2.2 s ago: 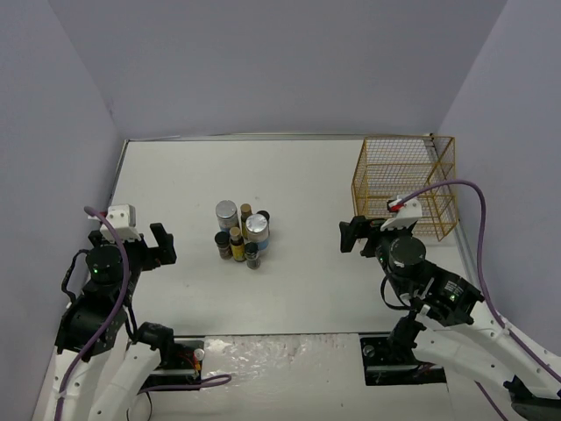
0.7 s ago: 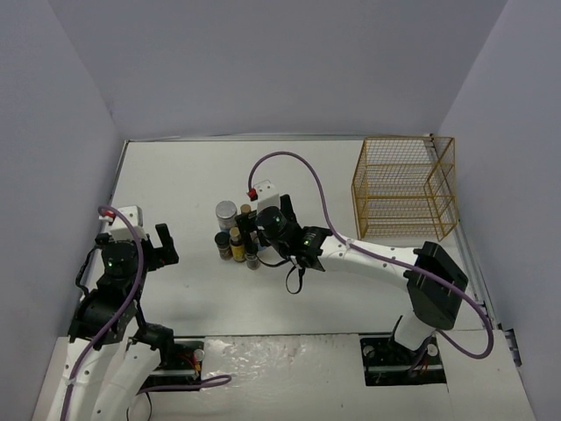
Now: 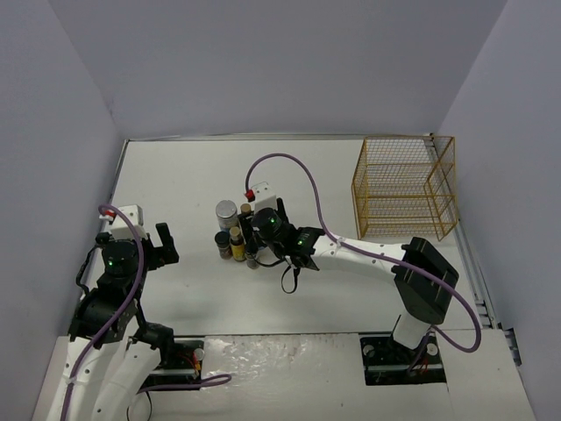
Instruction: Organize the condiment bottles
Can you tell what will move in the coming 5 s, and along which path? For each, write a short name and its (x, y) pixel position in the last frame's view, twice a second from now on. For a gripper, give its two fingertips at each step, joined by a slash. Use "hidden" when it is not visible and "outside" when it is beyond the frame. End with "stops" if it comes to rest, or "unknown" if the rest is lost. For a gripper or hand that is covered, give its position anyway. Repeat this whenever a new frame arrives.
silver-lidded jar with blue label: (258, 232) (282, 233) (360, 183) (428, 143) (427, 149) (420, 161) (414, 172) stops
right gripper: (251, 250)/(277, 221) (273, 246)/(300, 221) (351, 183)/(380, 177) (419, 132)/(450, 142) (418, 140)/(450, 148) (409, 151)/(448, 157) (401, 159)/(452, 166) (304, 180)/(352, 155) (239, 215)/(272, 184) (226, 225)/(248, 197) (226, 222)/(240, 197)

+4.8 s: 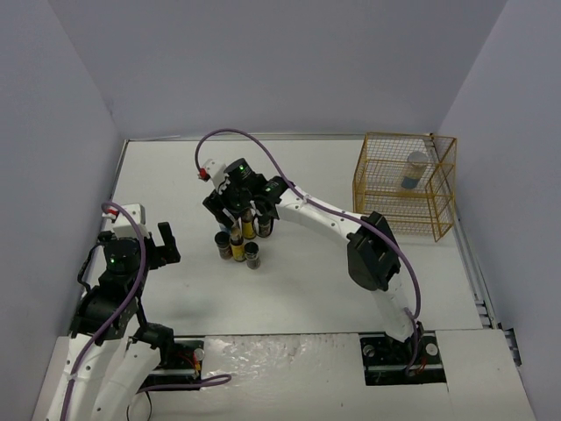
silver-lidded jar with blue label: (228, 218) (224, 213) (251, 161) (390, 120) (398, 130) (395, 144) (388, 172) stops
right gripper: (228, 225)/(242, 201) (223, 217)/(239, 193) (252, 167)/(271, 143) (386, 121)/(418, 117) (393, 128)/(425, 128) (390, 141)/(422, 141) (381, 162)/(413, 164) (358, 156)/(410, 150) (277, 213)/(309, 183) (257, 222)/(276, 197) (248, 222)/(259, 205)

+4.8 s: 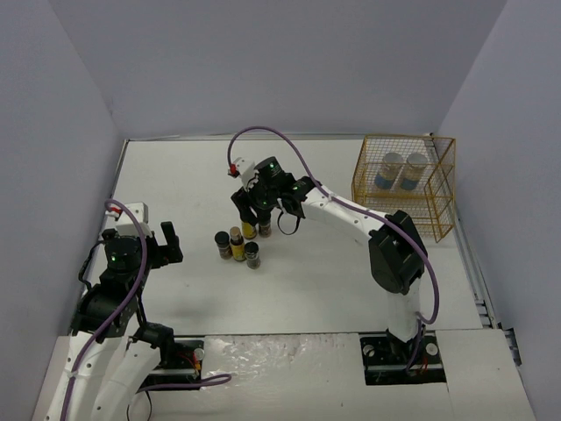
yellow-label bottle with tan cap: (248, 222) (246, 220) (334, 184) (414, 164) (421, 177) (420, 188) hidden hidden (416, 191) stops
right gripper: (251, 225)/(263, 203) (245, 219)/(253, 208) (332, 188)/(344, 182) (410, 168)/(425, 168) (415, 174)/(430, 177) (414, 179)/(428, 183) (376, 179)/(408, 176) (305, 202)/(347, 182) (245, 243)/(273, 211) (238, 246)/(252, 228) (239, 237)/(247, 226)

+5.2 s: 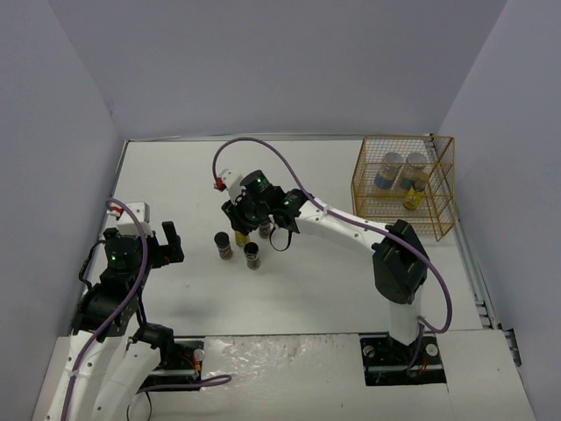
yellow-label bottle with tan cap: (241, 230) (323, 162) (388, 157) (398, 174) (390, 192) stops
black-capped spice jar: (252, 255) (252, 255) (252, 255) (252, 255) (252, 255) (252, 255) (252, 255) (252, 255) (256, 253) (309, 219) (392, 203)
right gripper: (239, 232)/(248, 221) (323, 169)/(335, 161) (385, 157)/(400, 157) (395, 167)/(410, 170) (384, 183)/(399, 185) (364, 189)/(406, 190) (296, 221)/(333, 198) (258, 259)/(283, 228) (255, 259)/(265, 244) (308, 227)/(321, 216) (384, 206)/(401, 203)

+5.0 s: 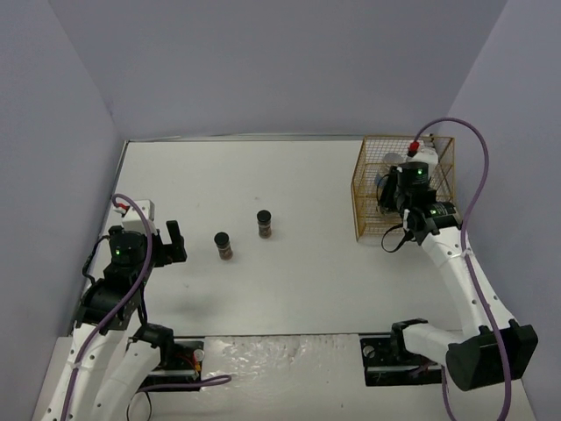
black-capped spice jar: (390, 203) (421, 204) (427, 209) (425, 212) hidden (425, 211) (425, 211) (425, 211) (425, 211) (425, 211) hidden
black-capped spice jar: (264, 224) (264, 224) (264, 224) (264, 224) (264, 224) (264, 224) (264, 224) (270, 226) (337, 187) (393, 193) (406, 204)
right gripper: (382, 206)/(399, 203) (412, 199)/(428, 203) (418, 199)/(434, 206) (414, 200)/(436, 210) (375, 176)/(425, 180) (290, 209)/(325, 182) (259, 230)/(277, 206) (267, 227)/(279, 212) (334, 198)/(349, 189) (386, 195)/(402, 194) (397, 200)/(414, 203)

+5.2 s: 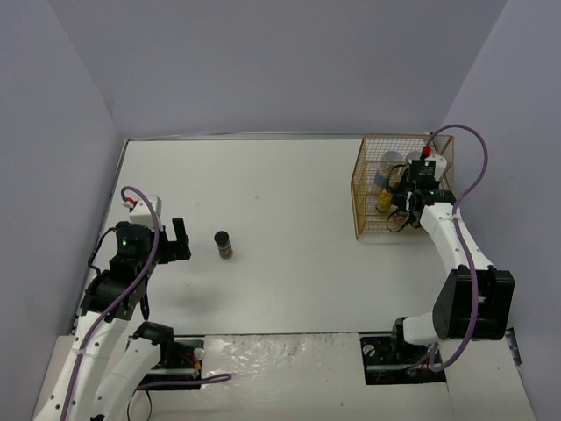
black-capped spice jar: (224, 246) (224, 246) (224, 246) (224, 246) (224, 246) (246, 229) (295, 197) (345, 191) (370, 204) (380, 209) (380, 209)
right gripper: (394, 203)/(411, 207) (387, 199)/(417, 205) (341, 199)/(386, 194) (262, 221)/(296, 193) (221, 252)/(239, 226) (245, 237)/(255, 221) (294, 205)/(307, 194) (341, 197)/(357, 192) (365, 205)/(382, 204) (371, 207)/(398, 210) (367, 207)/(406, 211)

